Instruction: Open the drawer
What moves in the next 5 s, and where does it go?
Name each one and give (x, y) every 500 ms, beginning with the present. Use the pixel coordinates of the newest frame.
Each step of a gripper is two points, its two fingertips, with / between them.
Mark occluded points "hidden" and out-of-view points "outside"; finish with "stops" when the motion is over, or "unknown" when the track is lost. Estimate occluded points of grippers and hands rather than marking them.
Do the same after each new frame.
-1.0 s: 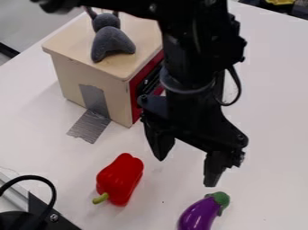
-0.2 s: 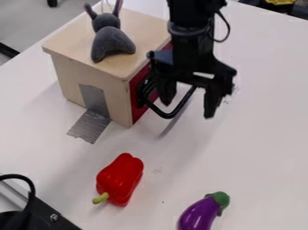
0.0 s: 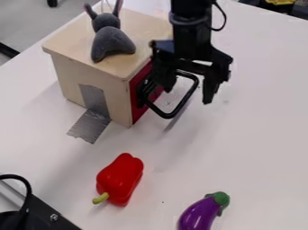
red-fronted wooden drawer with black handle: (126, 72) (126, 72) (126, 72) (129, 73) (142, 78) (157, 84) (166, 87) (170, 89) (174, 90) stops
black robot gripper: (168, 92)/(206, 104) (168, 99)/(202, 113) (172, 114)/(197, 126) (179, 115)/(190, 122) (195, 121)/(205, 127) (212, 127)/(222, 133) (221, 129)/(232, 134) (226, 132)/(236, 137) (229, 133)/(240, 139) (228, 119)/(258, 130) (227, 110)/(269, 125)

